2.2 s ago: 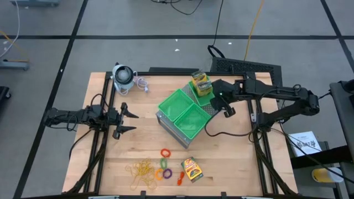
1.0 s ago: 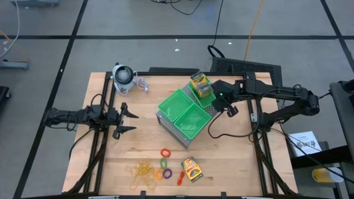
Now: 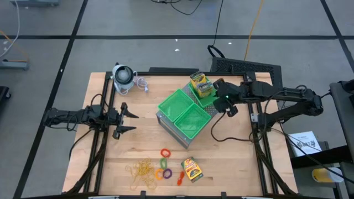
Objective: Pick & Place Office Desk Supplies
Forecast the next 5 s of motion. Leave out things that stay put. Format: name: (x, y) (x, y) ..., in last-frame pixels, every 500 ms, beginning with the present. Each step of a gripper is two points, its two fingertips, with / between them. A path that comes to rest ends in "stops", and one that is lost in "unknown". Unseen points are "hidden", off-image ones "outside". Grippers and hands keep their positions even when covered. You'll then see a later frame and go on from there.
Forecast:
yellow crayon box: (205, 88) (207, 95) (209, 98) (208, 99) (208, 98) (207, 98) (207, 98) (207, 98) (206, 94) (204, 92) (202, 91)
robot's right gripper: (215, 100)/(213, 96) (214, 106)/(213, 102) (211, 105)/(211, 100) (211, 101)/(211, 97) (211, 103)/(210, 99) (211, 103)/(210, 99) (211, 102)/(211, 99) (210, 99)/(210, 98) (208, 91)/(208, 91) (205, 88)/(205, 88) (202, 85)/(202, 85)

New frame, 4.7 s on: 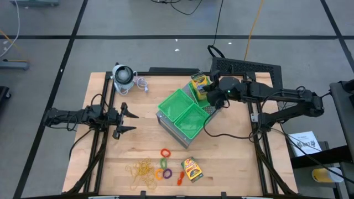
robot's right gripper: (203, 87)/(203, 87) (202, 84)/(202, 84) (200, 83)/(200, 83) (199, 83)/(199, 82) (198, 82)/(198, 78) (199, 82)/(198, 77) (199, 83)/(199, 78) (199, 83)/(200, 78) (199, 83)/(200, 78) (198, 84)/(200, 79) (199, 87)/(200, 81)

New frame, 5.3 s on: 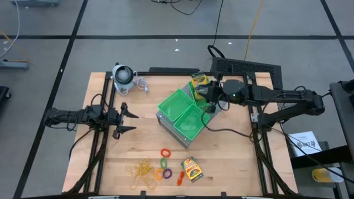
yellow crayon box: (192, 169) (192, 169) (192, 169) (192, 169) (192, 169) (191, 168) (195, 166) (199, 164) stops
robot's right gripper: (198, 92)/(199, 86) (202, 118)/(201, 112) (210, 153)/(208, 147) (217, 190)/(212, 182) (198, 187)/(193, 179) (189, 182)/(186, 174) (202, 175)/(200, 168) (216, 173)/(213, 166) (210, 169)/(207, 164) (209, 168)/(205, 163) (208, 166)/(208, 166)

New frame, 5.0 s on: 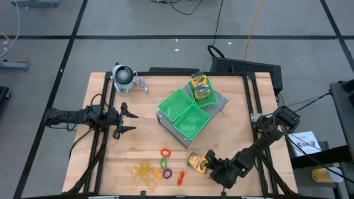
yellow crayon box: (198, 163) (201, 167) (202, 168) (215, 180) (227, 178) (221, 175) stops
robot's right gripper: (208, 166)/(208, 166) (209, 172)/(209, 172) (208, 172)/(208, 172) (219, 180)/(219, 180) (228, 177)/(228, 177) (223, 176)/(223, 175) (222, 175)/(222, 175) (221, 174)/(221, 173) (221, 175)/(219, 171) (220, 173)/(217, 168) (220, 174)/(217, 169)

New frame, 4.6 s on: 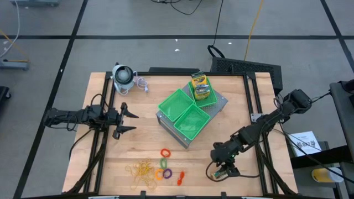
yellow crayon box: (219, 174) (219, 174) (219, 174) (219, 173) (219, 173) (219, 170) (217, 159) (214, 129) (208, 108) (205, 97) (205, 96)
robot's right gripper: (219, 172)/(217, 168) (221, 176)/(218, 171) (229, 179)/(226, 173) (227, 180)/(224, 174) (227, 176)/(225, 174) (226, 173)/(226, 173) (223, 157)/(223, 157) (221, 123)/(221, 123) (215, 95)/(215, 95) (212, 89)/(212, 89) (212, 88)/(212, 88)

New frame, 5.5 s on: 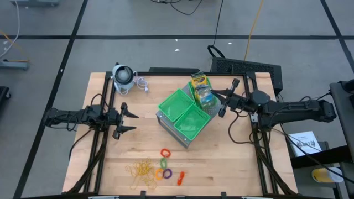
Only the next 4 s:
robot's right gripper: (212, 90)/(212, 90) (212, 89)/(212, 89) (211, 90)/(211, 90) (209, 91)/(209, 91) (209, 93)/(209, 93) (208, 94)/(208, 94) (208, 95)/(209, 94) (212, 96)/(215, 90) (223, 119)/(222, 113)

